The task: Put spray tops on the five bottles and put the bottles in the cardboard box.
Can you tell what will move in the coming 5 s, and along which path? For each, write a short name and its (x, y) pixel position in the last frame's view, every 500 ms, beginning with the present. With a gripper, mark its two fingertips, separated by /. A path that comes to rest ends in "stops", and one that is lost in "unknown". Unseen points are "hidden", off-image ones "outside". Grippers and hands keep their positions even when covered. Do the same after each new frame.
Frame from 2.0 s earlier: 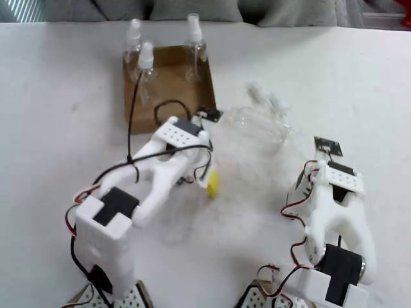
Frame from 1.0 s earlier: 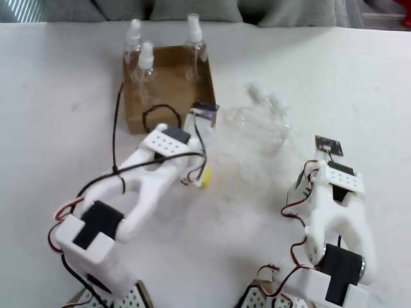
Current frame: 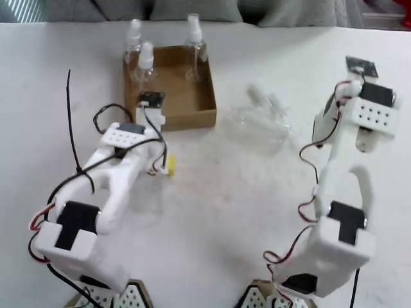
clear plastic bottle: (152, 180) (152, 180) (152, 180) (152, 180) (152, 180) (151, 183) (149, 174) (146, 162) (131, 154) (137, 156) (146, 160)
white spray top: (279, 114) (279, 114) hidden hidden hidden hidden hidden (270, 109) (237, 89) (209, 65) (179, 54)
left gripper: (141, 168)/(171, 173) (141, 168)/(171, 173) (141, 168)/(171, 173) (141, 167)/(171, 172) (141, 167)/(171, 172) (140, 164)/(170, 168) (138, 157)/(168, 159) (136, 149)/(166, 150) (117, 134)/(153, 135) (123, 135)/(161, 137) (135, 138)/(172, 143)
right gripper: (326, 131)/(340, 133) (307, 106)/(325, 107) (281, 105)/(299, 102) (279, 109)/(290, 106) (293, 110)/(302, 108) (323, 95)/(332, 96) (301, 98)/(312, 96) (265, 106)/(277, 99) (225, 79)/(242, 77) (192, 48)/(213, 48) (162, 32)/(183, 31)

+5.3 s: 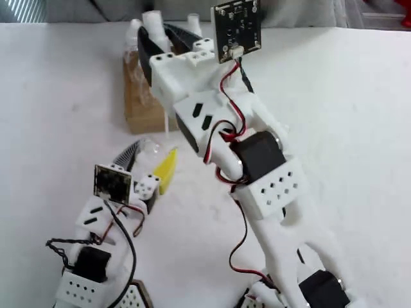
white spray top: (159, 50) (154, 51) (140, 56) (137, 61) (140, 85) (146, 113) (153, 129) (155, 137) (153, 139) (151, 137) (149, 135)
right gripper: (141, 26)/(163, 24) (137, 27)/(158, 24) (121, 35)/(142, 31) (118, 42)/(138, 38) (124, 69)/(143, 66) (132, 100)/(151, 97) (140, 118)/(159, 113) (143, 126)/(163, 122) (140, 131)/(161, 124) (137, 139)/(159, 125) (144, 139)/(173, 121)

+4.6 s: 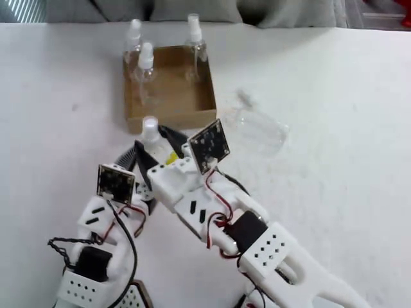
clear plastic bottle: (151, 164) (148, 162) (143, 158) (141, 155) (142, 148) (138, 135) (139, 110) (138, 94) (136, 89) (137, 89) (139, 91)
white spray top: (151, 137) (146, 134) (138, 131) (133, 128) (125, 124) (113, 121) (111, 87) (116, 65) (120, 60) (126, 60) (130, 64)
left gripper: (141, 142)/(177, 150) (137, 140)/(174, 146) (129, 138)/(167, 141) (124, 135)/(165, 136) (116, 129)/(162, 124) (100, 124)/(153, 113) (101, 93)/(155, 84) (107, 72)/(154, 66) (113, 66)/(151, 61) (120, 66)/(154, 63) (124, 71)/(157, 68)
right gripper: (136, 141)/(159, 125) (152, 140)/(181, 122) (175, 157)/(203, 140) (176, 185)/(200, 168) (193, 179)/(218, 167) (195, 178)/(220, 166) (200, 175)/(226, 165) stops

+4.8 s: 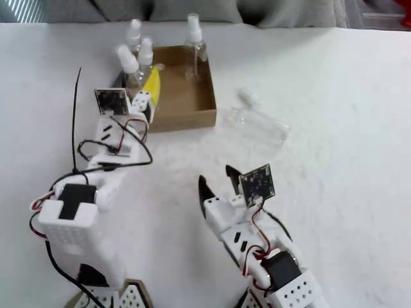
clear plastic bottle: (139, 90) (140, 92) (142, 94) (144, 96) (145, 98) stops
white spray top: (129, 63) (133, 66) (136, 69) (139, 72) (142, 75) (144, 78) stops
left gripper: (123, 70)/(156, 66) (125, 74)/(159, 71) (127, 77)/(161, 76) (129, 81)/(164, 80) (127, 80)/(168, 83) (124, 79)/(172, 86) (124, 92)/(176, 102) (129, 127)/(179, 137) (132, 158)/(178, 168) (133, 173)/(154, 176) (133, 182)/(138, 182)
right gripper: (201, 175)/(227, 165) (201, 175)/(227, 165) (201, 175)/(227, 165) (201, 175)/(227, 165) (201, 175)/(227, 165) (201, 175)/(227, 165) (209, 173)/(235, 163) (228, 166)/(256, 159) (248, 158)/(276, 152) (265, 141)/(293, 136) (272, 129)/(297, 120)

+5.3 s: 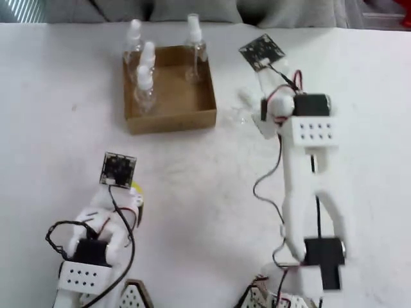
clear plastic bottle: (259, 127) (259, 127) (260, 130) (285, 139) (335, 159) (345, 183) (344, 189) (343, 195) stops
right gripper: (265, 126)/(287, 109) (254, 131)/(273, 110) (248, 138)/(266, 114) (269, 144)/(290, 125) (317, 153)/(345, 145) (330, 178)/(358, 171) (330, 185)/(358, 179) (330, 193)/(358, 187) (327, 189)/(358, 183) (310, 160)/(337, 147) (286, 134)/(307, 118)

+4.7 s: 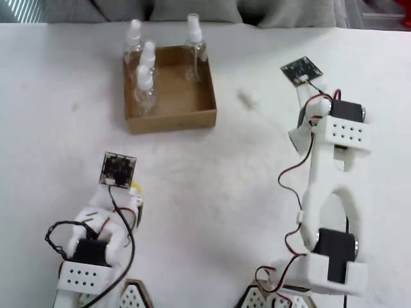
white spray top: (254, 107) (254, 107) (254, 107) hidden hidden hidden hidden hidden (194, 201) stops
left gripper: (131, 182)/(136, 183) (131, 182)/(136, 183) (131, 182)/(136, 183) (131, 182)/(136, 183) (131, 182)/(136, 183) (131, 182)/(136, 183) (131, 182)/(136, 183) (131, 182)/(136, 183) (131, 182)/(136, 183) (131, 182)/(136, 183) (134, 174)/(139, 175)
right gripper: (301, 145)/(324, 128) (276, 126)/(297, 111) (252, 108)/(270, 93) (246, 107)/(256, 98) (249, 103)/(258, 97) (263, 85)/(272, 82) (247, 122)/(257, 120) (220, 151)/(233, 148) (193, 180)/(208, 176) (195, 180)/(212, 175) (238, 164)/(257, 161)

